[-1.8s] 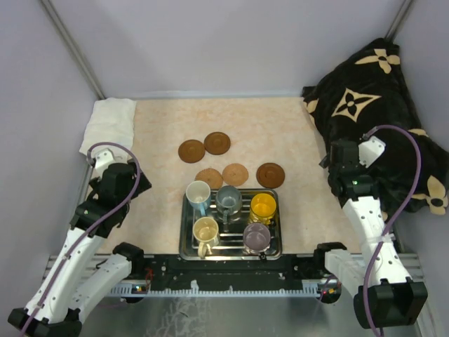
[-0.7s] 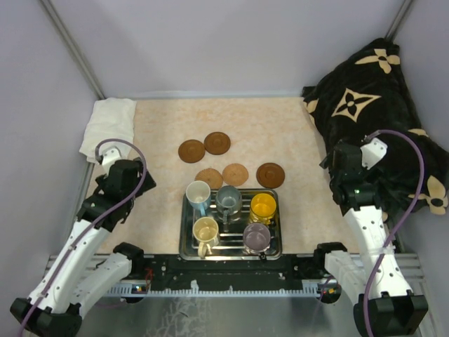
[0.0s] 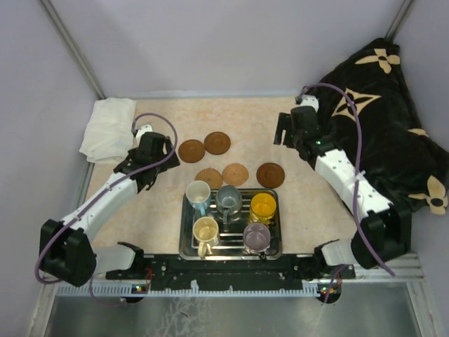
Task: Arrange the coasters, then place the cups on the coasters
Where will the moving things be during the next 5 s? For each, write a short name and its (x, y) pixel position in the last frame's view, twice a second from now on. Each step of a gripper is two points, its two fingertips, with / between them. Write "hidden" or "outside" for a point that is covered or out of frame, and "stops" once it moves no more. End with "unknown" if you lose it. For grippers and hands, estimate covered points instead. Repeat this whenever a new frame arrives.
dark brown wooden coaster: (192, 151) (192, 151) (192, 151) (192, 151) (192, 151) (192, 151) (194, 152) (199, 154) (201, 157) stops
dark brown wooden coaster: (217, 143) (217, 143) (217, 143) (217, 143) (221, 144) (232, 145) (243, 147) (247, 151) stops
dark brown wooden coaster: (270, 176) (270, 176) (270, 176) (270, 176) (270, 176) (270, 176) (270, 176) (270, 176) (270, 176) (272, 173) (276, 169)
robot's left gripper: (151, 166)/(173, 158) (162, 155)/(182, 148) (168, 150)/(188, 144) (170, 153)/(189, 147) (171, 151)/(189, 146) (175, 149)/(192, 145) (181, 147)/(196, 143) (196, 142)/(208, 139) (194, 146)/(209, 143) (184, 137)/(202, 134) (180, 151)/(197, 148)
robot's right gripper: (279, 136)/(299, 138) (251, 128)/(254, 128) (224, 130)/(238, 127) (221, 141)/(233, 137) (223, 142)/(232, 139) (246, 144)/(255, 143) (246, 147)/(259, 146) (263, 142)/(278, 141) (278, 181)/(292, 180) (277, 179)/(291, 178) (273, 171)/(284, 172)

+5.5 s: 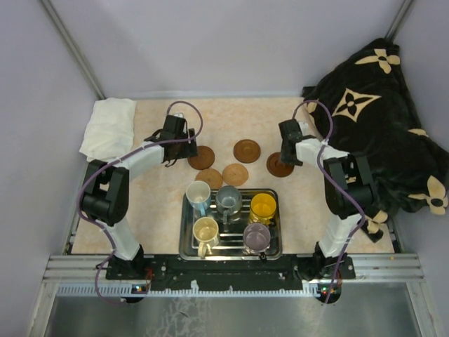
dark brown wooden coaster: (201, 157) (201, 157) (201, 157) (201, 157) (201, 157) (200, 157) (192, 154) (182, 153) stops
dark brown wooden coaster: (247, 151) (247, 151) (247, 151) (247, 151) (247, 151) (247, 151) (247, 151) (247, 151) (248, 152) (255, 150) (259, 150)
dark brown wooden coaster: (280, 164) (284, 155) (286, 152) stops
robot's left gripper: (180, 155)/(197, 153) (179, 155)/(196, 153) (180, 155)/(197, 152) (184, 155)/(195, 154) (183, 155)/(197, 153) (185, 154)/(197, 152) (177, 153)/(188, 151) (163, 154)/(175, 150) stops
robot's right gripper: (287, 162)/(295, 163) (290, 152)/(298, 153) (293, 150)/(305, 152) (293, 144)/(307, 146) (266, 136)/(276, 136) (260, 136)/(268, 136) (249, 145)/(254, 145) (247, 153)/(252, 152) (253, 152)/(257, 151) (262, 150)/(266, 150) (267, 149)/(271, 149)

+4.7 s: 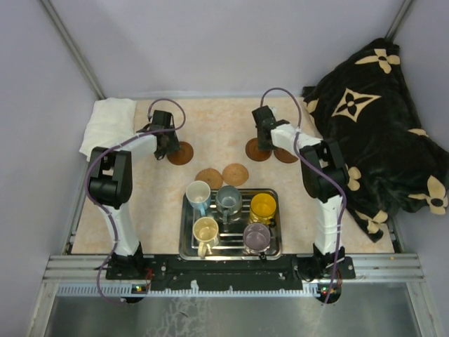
light tan woven coaster: (209, 180) (209, 180) (209, 180) (209, 180) (209, 180) (209, 180) (209, 180) (209, 179) (206, 174) (203, 163) (204, 156)
light tan woven coaster: (235, 174) (235, 174) (235, 174) (235, 174) (235, 174) (235, 174) (235, 174) (235, 174) (233, 172) (229, 164) (231, 156)
robot's left gripper: (163, 154)/(176, 150) (163, 154)/(176, 150) (163, 154)/(176, 150) (157, 152)/(177, 146) (179, 168)/(185, 167) (196, 175)/(196, 175) (206, 173)/(206, 173) (209, 176)/(209, 176) (210, 169)/(211, 169) (206, 158)/(207, 158) (208, 151)/(209, 151)
robot's right gripper: (265, 149)/(269, 149) (267, 150)/(271, 149) (265, 151)/(269, 151) (260, 134)/(266, 133) (248, 164)/(253, 162) (243, 170)/(247, 169) (240, 170)/(244, 169) (240, 176)/(243, 175) (239, 174)/(242, 173) (233, 161)/(236, 160) (237, 148)/(240, 147)

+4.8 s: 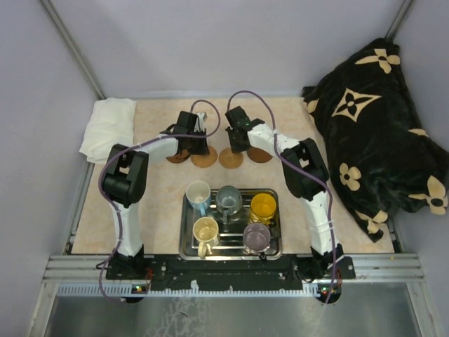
robot's left gripper: (208, 153)/(208, 153) (207, 151)/(208, 151) (206, 150)/(209, 150) (205, 148)/(209, 148) (200, 147)/(206, 147) (189, 152)/(196, 152) (187, 157)/(194, 156) stops
robot's right gripper: (236, 152)/(239, 151) (237, 145)/(240, 144) (237, 145)/(241, 145) (236, 143)/(240, 141) (244, 139)/(248, 139) (257, 145)/(260, 145) (281, 145)/(286, 145) (293, 148)/(298, 148) (292, 148)/(297, 149) (291, 152)/(297, 152) (293, 152)/(298, 152)

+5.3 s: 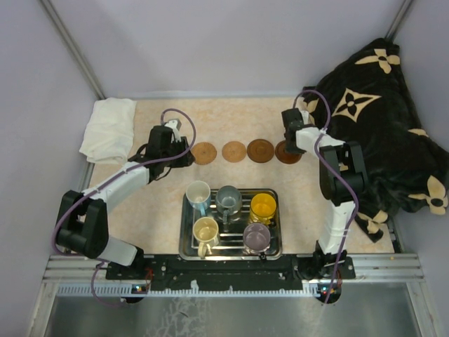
robot's left gripper: (187, 159)/(195, 158) (187, 159)/(195, 158) (186, 160)/(194, 159) (186, 160)/(194, 160) (183, 160)/(192, 159) (171, 156)/(179, 155) (160, 148)/(173, 145) (160, 152)/(172, 149) (159, 156)/(172, 152) (157, 157)/(170, 154) (155, 158)/(169, 154)
robot's right gripper: (294, 152)/(299, 152) (296, 151)/(301, 152) (296, 150)/(301, 151) (296, 148)/(301, 149) (295, 145)/(301, 146) (292, 133)/(298, 133) (299, 135)/(304, 136) (300, 139)/(305, 140) stops

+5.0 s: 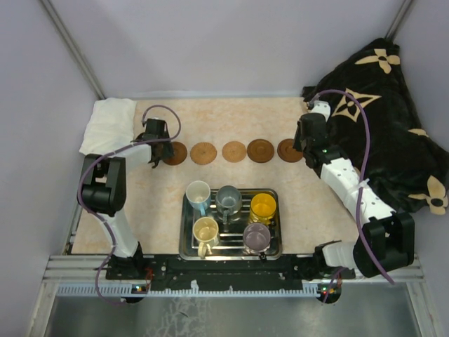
robot's left gripper: (155, 158)/(169, 154) (154, 149)/(175, 143) (149, 143)/(170, 136) (145, 154)/(167, 147) (143, 155)/(164, 148) (143, 158)/(164, 151) stops
robot's right gripper: (298, 138)/(304, 140) (294, 139)/(299, 139) (260, 136)/(262, 136) (245, 150)/(247, 150) (239, 147)/(240, 147) (235, 151)/(237, 150) (235, 151)/(236, 150) (234, 151)/(236, 151) (233, 152)/(235, 151) (234, 151)/(236, 150) (235, 147)/(238, 146)

